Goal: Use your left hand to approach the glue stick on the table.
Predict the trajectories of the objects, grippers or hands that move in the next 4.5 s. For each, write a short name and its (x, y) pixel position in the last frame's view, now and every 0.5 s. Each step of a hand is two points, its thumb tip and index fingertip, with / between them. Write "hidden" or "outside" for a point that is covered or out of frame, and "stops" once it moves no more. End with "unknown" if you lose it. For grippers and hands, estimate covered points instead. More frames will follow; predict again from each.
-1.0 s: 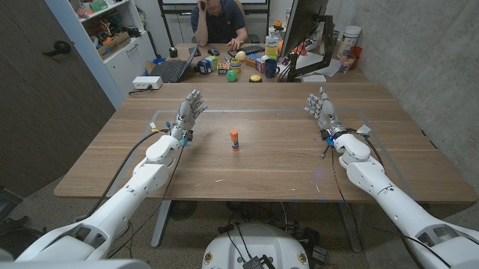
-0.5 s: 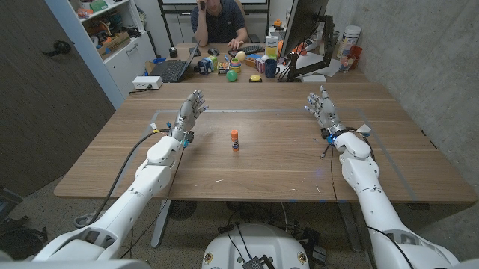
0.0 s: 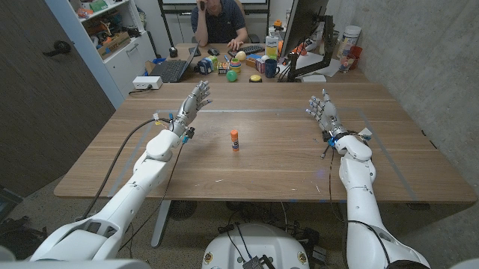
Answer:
left robot hand: (212, 100)/(202, 81) (223, 96)/(222, 76) (235, 95)/(237, 77) (243, 102)/(249, 82) (245, 115)/(252, 91) (243, 126)/(253, 102) (242, 136)/(253, 113) (241, 143)/(253, 121) (240, 145)/(252, 124) (240, 146)/(251, 127)

